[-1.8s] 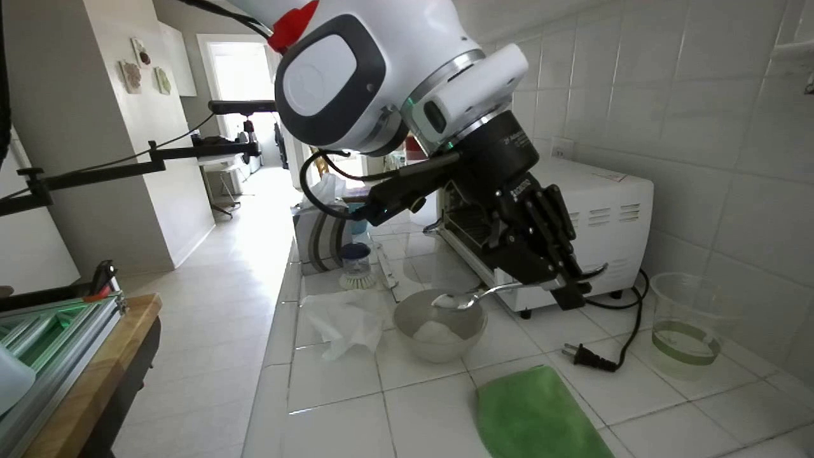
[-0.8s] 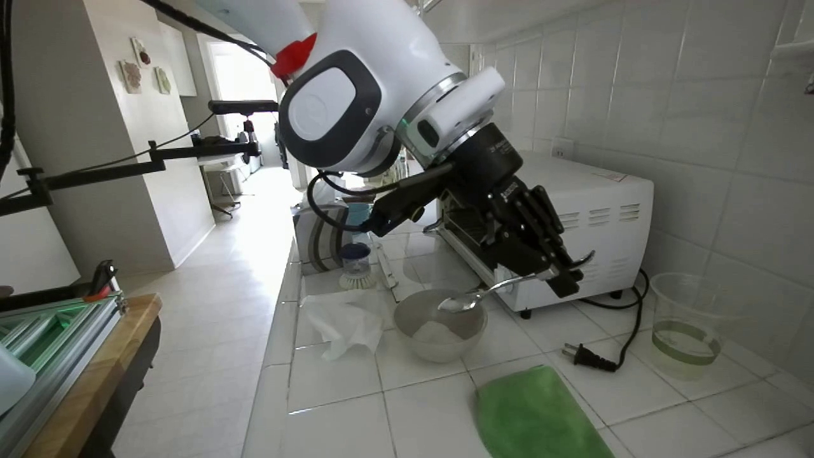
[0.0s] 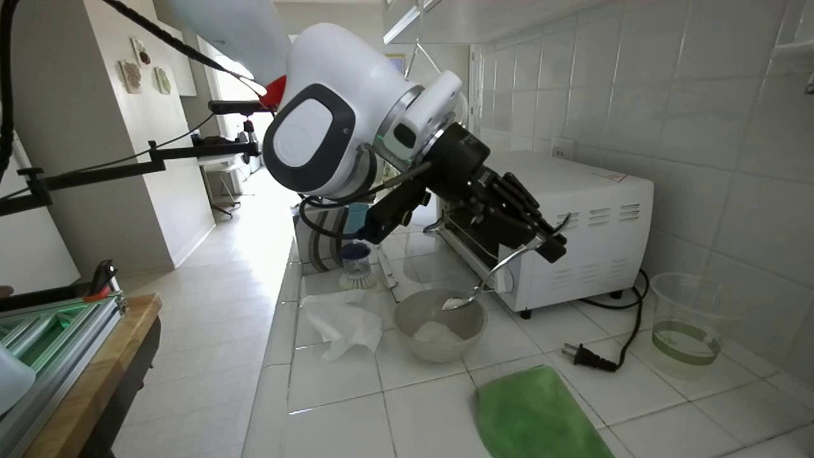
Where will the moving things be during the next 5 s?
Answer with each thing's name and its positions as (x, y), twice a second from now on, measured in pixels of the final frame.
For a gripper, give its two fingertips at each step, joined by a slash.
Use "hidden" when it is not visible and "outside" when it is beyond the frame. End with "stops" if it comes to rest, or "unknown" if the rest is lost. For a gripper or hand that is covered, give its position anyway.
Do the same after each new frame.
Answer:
metal spoon: (504, 263) (499, 262) (499, 256) (500, 251) (500, 251) (499, 260) (501, 255) (503, 249) (505, 240) (507, 234) (519, 239)
gripper: (560, 251)/(561, 244) (553, 246)/(553, 240) (557, 233)/(556, 228) (556, 221)/(554, 217) (552, 222)/(550, 218) (553, 230)/(551, 227) (554, 221)/(553, 218) (556, 214)/(554, 211) (557, 201)/(555, 200) (558, 194)/(557, 193) (573, 201)/(574, 197)

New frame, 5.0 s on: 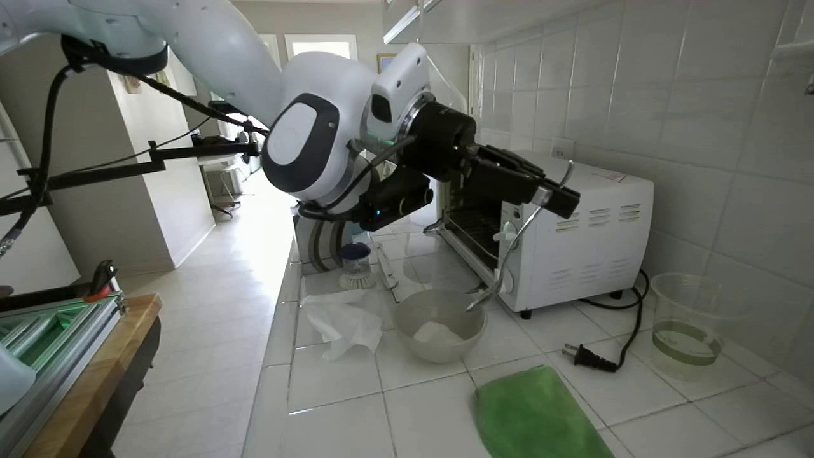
metal spoon: (519, 239) (539, 231) (526, 248) (517, 268) (519, 296) (545, 343) (572, 378) (590, 393) (593, 389) (586, 388) (575, 387)
gripper: (573, 201)/(574, 197) (612, 190)/(613, 185) (588, 232)/(591, 225) (573, 266)/(578, 258) (589, 307)/(595, 296) (624, 390)/(633, 373) (644, 407)/(654, 390) (668, 456)/(678, 438) (662, 437)/(672, 421) (643, 430)/(652, 415) (634, 432)/(643, 419)

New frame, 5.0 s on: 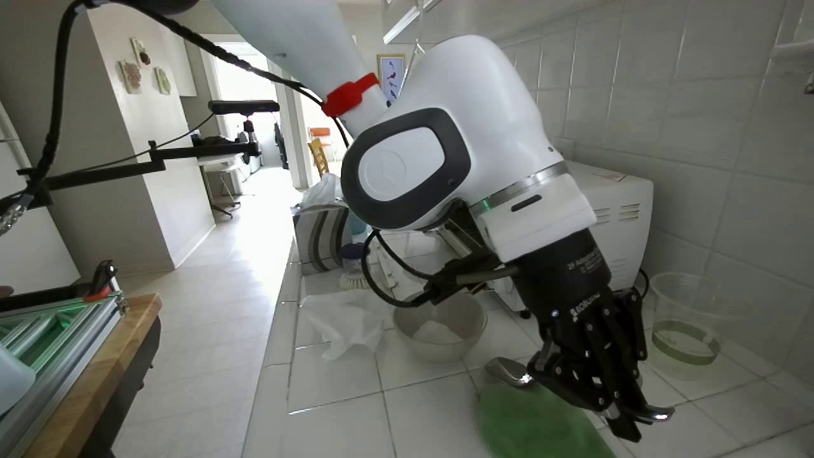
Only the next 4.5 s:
metal spoon: (575, 387) (564, 397) (533, 402) (528, 400) stops
gripper: (634, 432)/(643, 419) (621, 445)/(631, 431) (612, 457)/(628, 435) outside/(635, 414) (629, 420)/(671, 358) (600, 298)/(622, 252) (499, 230)/(513, 199) (445, 201)/(444, 179) (439, 188)/(425, 171) (434, 186)/(419, 170)

